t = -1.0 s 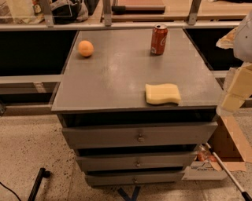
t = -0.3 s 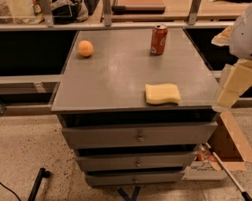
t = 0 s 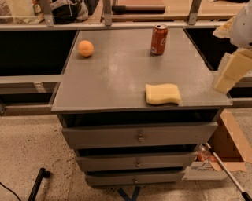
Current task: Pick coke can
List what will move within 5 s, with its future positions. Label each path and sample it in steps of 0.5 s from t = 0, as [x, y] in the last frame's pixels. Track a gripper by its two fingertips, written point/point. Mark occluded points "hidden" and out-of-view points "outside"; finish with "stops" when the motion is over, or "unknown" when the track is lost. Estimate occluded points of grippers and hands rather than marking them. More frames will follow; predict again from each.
robot gripper: [218, 92]/[215, 33] [201, 67]/[210, 20] [182, 45]/[196, 11] [174, 45]/[186, 16] [166, 45]/[175, 22] [160, 45]/[168, 25] [157, 47]/[165, 26] [153, 48]/[162, 27] [149, 49]/[158, 29] [149, 47]/[156, 30] [151, 43]/[154, 35]

